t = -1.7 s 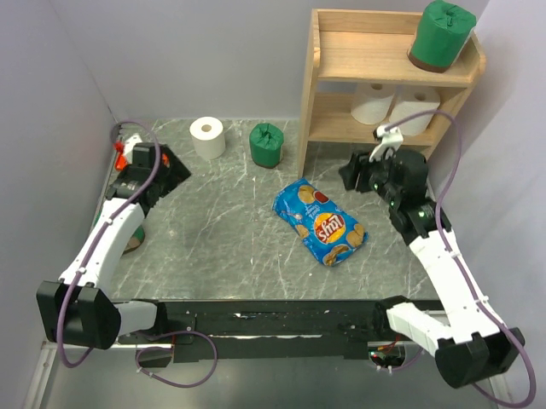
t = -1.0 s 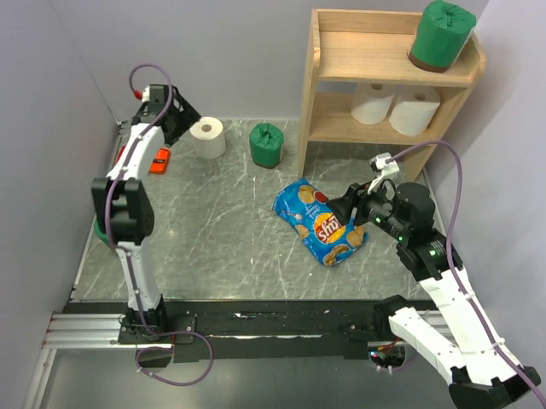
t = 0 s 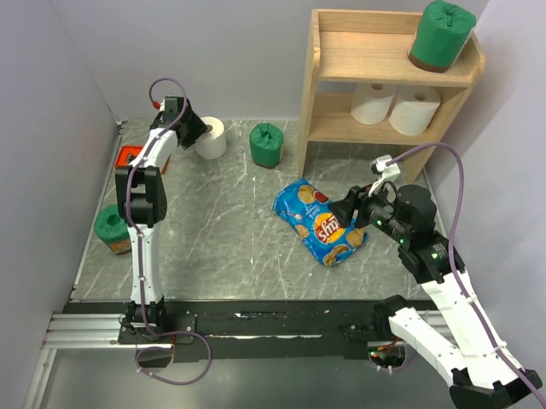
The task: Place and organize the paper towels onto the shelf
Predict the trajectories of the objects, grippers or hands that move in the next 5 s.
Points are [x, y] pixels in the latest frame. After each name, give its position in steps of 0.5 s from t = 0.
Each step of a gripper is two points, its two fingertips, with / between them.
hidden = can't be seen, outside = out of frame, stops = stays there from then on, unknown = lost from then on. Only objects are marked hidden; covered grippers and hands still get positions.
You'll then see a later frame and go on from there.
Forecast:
white paper towel roll: [210, 138] [216, 169] [225, 201] [233, 214] [233, 217] [234, 218] [234, 218] [234, 218] [237, 218] hidden [334, 147]
robot's left gripper: [196, 142]/[207, 131] [193, 155]/[205, 146] [211, 197]/[225, 192] [214, 214]/[237, 207] [165, 176]/[189, 160] [141, 198]/[162, 176] [133, 198]/[154, 175] [132, 197]/[153, 174] [132, 196]/[154, 173] [141, 191]/[165, 171] [151, 184]/[176, 167]
robot's right gripper: [328, 204]/[344, 198] [328, 203]/[344, 197] [333, 205]/[350, 201] [329, 210]/[345, 207] [289, 206]/[307, 201] [220, 202]/[239, 193] [216, 216]/[234, 207] [214, 219]/[232, 211] [219, 220]/[230, 213] [238, 208]/[245, 198] [305, 179]/[312, 167]

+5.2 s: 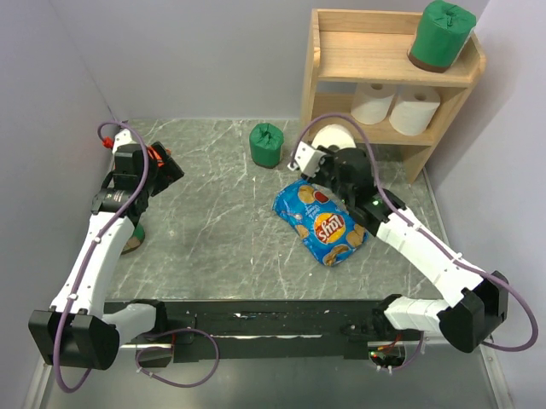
white paper towel roll: [334, 147] [333, 135] [332, 123] [333, 112] [336, 100] stops
green wrapped paper roll: [125, 230] [125, 230] [125, 230] [125, 230] [125, 230] [125, 230] [125, 230] [125, 229] [132, 227] [180, 222] [223, 217]
robot's left gripper: [153, 184]/[178, 168] [154, 184]/[179, 167] [155, 184]/[180, 167] [155, 184]/[181, 167] [155, 184]/[181, 167] [139, 198]/[161, 176] [105, 209]/[121, 183] [110, 218]/[125, 195] [118, 223]/[131, 207] [159, 210]/[170, 203] [230, 211]/[241, 209]
robot's right gripper: [320, 165]/[327, 154] [327, 142]/[334, 130] [321, 135]/[326, 123] [320, 126]/[328, 110] [320, 118]/[330, 101] [294, 144]/[319, 122] [285, 181]/[312, 162] [283, 187]/[309, 168] [280, 191]/[305, 171] [287, 187]/[313, 168] [304, 183]/[335, 167]

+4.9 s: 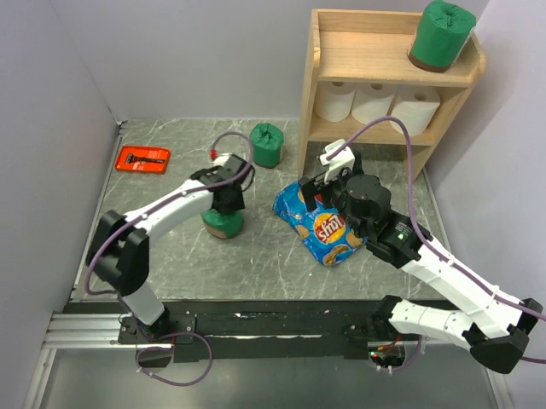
green wrapped paper roll: [222, 216] [232, 218] [233, 218] [233, 218] [233, 218] [233, 218] [234, 218] [250, 203] [298, 150] [375, 81] [381, 67]
robot's left gripper: [225, 209]/[236, 207] [234, 210]/[263, 208] [189, 185]/[216, 173] [147, 215]/[171, 197] [144, 212]/[168, 192] [141, 212]/[165, 192] stops
robot's right gripper: [303, 182]/[334, 166] [301, 189]/[331, 172] [272, 200]/[296, 186] [216, 213]/[236, 201] [213, 222]/[230, 209] [216, 225]/[232, 211] [221, 227]/[230, 216] [232, 224]/[237, 214] [273, 168]/[280, 156] [356, 92]/[370, 79] [358, 75]/[371, 60]

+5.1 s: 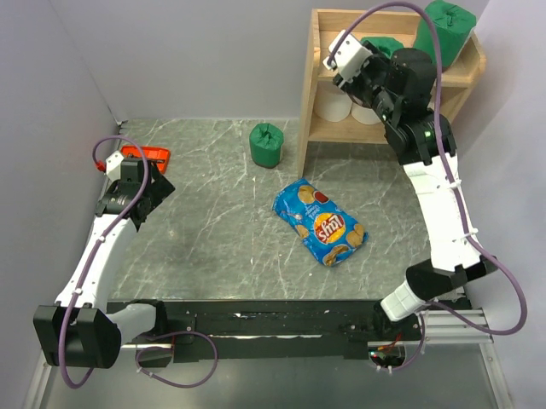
green wrapped paper roll: [378, 68] [379, 63] [388, 52] [396, 44] [397, 44] [401, 43] [402, 37] [395, 54] [373, 108] [348, 157] [344, 165]
robot's left gripper: [141, 209]/[165, 188] [141, 209]/[165, 188] [141, 209]/[165, 188] [143, 208]/[167, 188] [154, 205]/[179, 188] [160, 203]/[185, 187] [160, 202]/[184, 187] [167, 187]/[191, 172] [210, 151]/[232, 140] [239, 140]/[260, 130] [245, 143]/[265, 134]
robot's right gripper: [356, 70]/[369, 56] [359, 54]/[369, 42] [363, 37]/[374, 26] [364, 27]/[385, 5] [356, 27]/outside [379, 44]/[396, 33] [379, 38]/[394, 28] [356, 70]/[383, 53] [303, 189]/[329, 167] [315, 196]/[343, 179] [313, 194]/[343, 180]

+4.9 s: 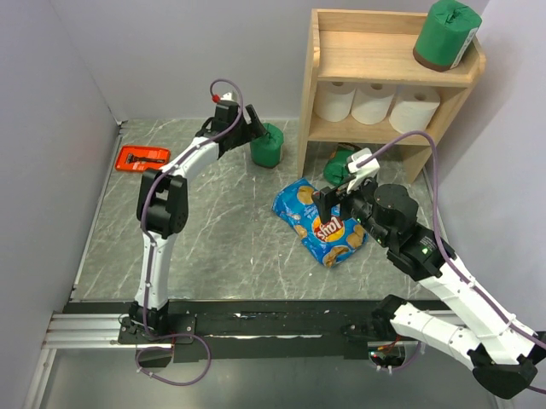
green wrapped paper roll: [266, 145] [268, 145] [267, 146] [257, 168] [247, 195] [242, 206] [242, 206] [242, 206] [242, 206] [250, 195] [271, 162]
robot's left gripper: [245, 141]/[266, 132] [248, 146]/[267, 138] [254, 144]/[265, 139] [240, 170]/[252, 167] [223, 190]/[248, 184] [161, 186]/[187, 172] [150, 200]/[175, 182] stops
robot's right gripper: [313, 195]/[342, 180] [315, 193]/[345, 179] [315, 196]/[344, 182] [316, 200]/[345, 186] [302, 210]/[328, 196] [242, 204]/[266, 187] [219, 208]/[234, 193] [226, 215]/[238, 202] [231, 212]/[238, 204] [239, 215]/[244, 206] [260, 178]/[265, 166]

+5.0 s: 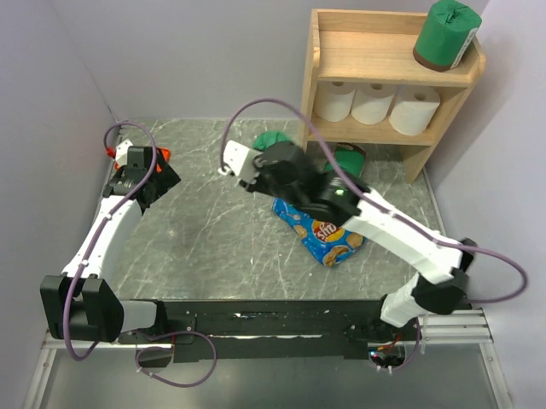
green wrapped paper roll: [273, 158] [357, 90] [385, 46] [381, 43] [384, 39] [387, 32] stops
robot's left gripper: [147, 198]/[171, 180] [150, 197]/[174, 179] [153, 194]/[176, 175] [154, 194]/[178, 175] [154, 194]/[178, 175] [154, 194]/[178, 176] [158, 192]/[183, 175] [164, 189]/[189, 174] [170, 188]/[195, 175] stops
robot's right gripper: [264, 174]/[268, 162] [337, 106]/[346, 95] [362, 65]/[371, 53] [363, 59]/[371, 47] [370, 52]/[384, 34] [372, 35]/[398, 8] [347, 77]/[370, 60] [332, 170]/[348, 155] [331, 183]/[342, 165] [338, 170]/[350, 152] [337, 176]/[348, 157]

